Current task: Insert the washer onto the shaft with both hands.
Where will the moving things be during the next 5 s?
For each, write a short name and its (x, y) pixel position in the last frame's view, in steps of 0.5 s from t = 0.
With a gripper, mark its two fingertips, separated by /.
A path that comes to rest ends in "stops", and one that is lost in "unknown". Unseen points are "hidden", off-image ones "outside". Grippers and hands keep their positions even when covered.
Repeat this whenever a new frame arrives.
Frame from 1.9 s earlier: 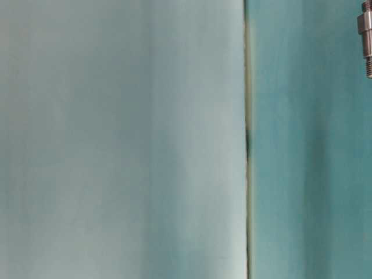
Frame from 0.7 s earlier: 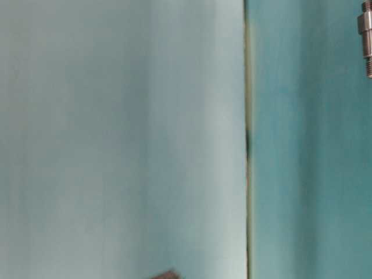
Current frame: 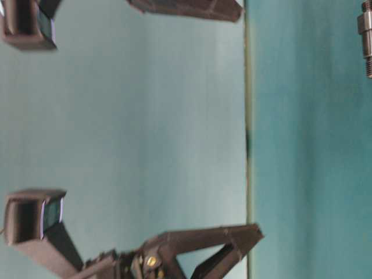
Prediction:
left gripper: (261, 232)/(257, 228) (268, 222)/(264, 218) (302, 228)/(272, 213) (352, 233)/(317, 218) (371, 234)/(354, 217) (371, 233)/(370, 215) (371, 231)/(371, 215) (371, 231)/(371, 214) (371, 230)/(371, 214) (371, 228)/(371, 213) (371, 222)/(371, 212)
right gripper: (241, 13)/(238, 16) (263, 23)/(259, 26) (302, 12)/(268, 31) (331, 10)/(293, 32) (357, 12)/(315, 34) (370, 15)/(334, 37) (371, 8)/(347, 31) (371, 3)/(355, 27) (371, 10)/(358, 32) (371, 12)/(358, 33) (371, 13)/(358, 32)

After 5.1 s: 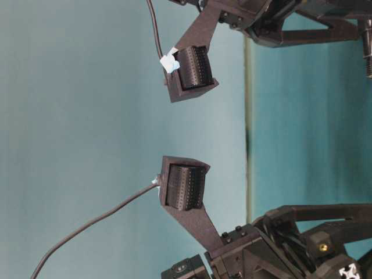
threaded steel shaft: (368, 38) (368, 38) (365, 39) (365, 40) (365, 40) (349, 42) (334, 33) (320, 15) (321, 15) (330, 29) (332, 49)
silver ring washer: hidden hidden hidden hidden hidden (351, 202) (326, 193) (281, 179) (265, 165) (269, 150) (278, 130)
left gripper: (371, 221)/(371, 212) (371, 217)/(371, 214) (371, 216)/(371, 214) (371, 216)/(371, 214) (371, 216)/(371, 214) (367, 209)/(362, 206) (337, 196)/(330, 192) (288, 177)/(282, 175) (269, 161)/(264, 160) (273, 144)/(268, 144) (282, 123)/(277, 124)
right gripper: (371, 14)/(359, 32) (371, 19)/(368, 29) (371, 24)/(371, 28) (371, 24)/(371, 28) (371, 24)/(371, 28) (362, 27)/(357, 31) (349, 20)/(342, 22) (333, 6)/(326, 7) (337, 5)/(329, 6) (352, 15)/(343, 17) (354, 36)/(345, 38)

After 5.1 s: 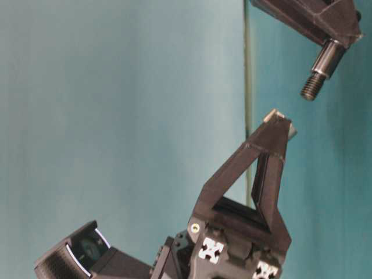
threaded steel shaft: (332, 54) (320, 63) (315, 66) (311, 68) (310, 69) (308, 70) (309, 71) (310, 71) (312, 72) (313, 72) (315, 72)
silver ring washer: (280, 125) (281, 119) (289, 107) (297, 95) (302, 86) (308, 76) (311, 72) (311, 72) (312, 73) stops
left gripper: (284, 119)/(279, 119) (284, 112)/(280, 113) (292, 98)/(288, 100) (300, 86)/(296, 89) (306, 76)/(302, 79) (312, 67)/(307, 69) (317, 71)/(309, 74) (321, 84)/(308, 88) (326, 98)/(308, 103) (303, 196)/(282, 188) (265, 271)/(252, 249)
right gripper: (355, 41)/(346, 43) (342, 51)/(333, 52) (336, 55)/(327, 56) (332, 58)/(323, 59) (331, 59)/(323, 60) (331, 60)/(322, 61) (331, 60)/(322, 61) (332, 60)/(323, 61) (332, 60)/(324, 62) stops

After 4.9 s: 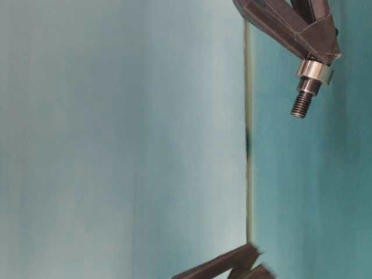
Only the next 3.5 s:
left gripper: (269, 269)/(255, 247) (251, 276)/(242, 254) stops

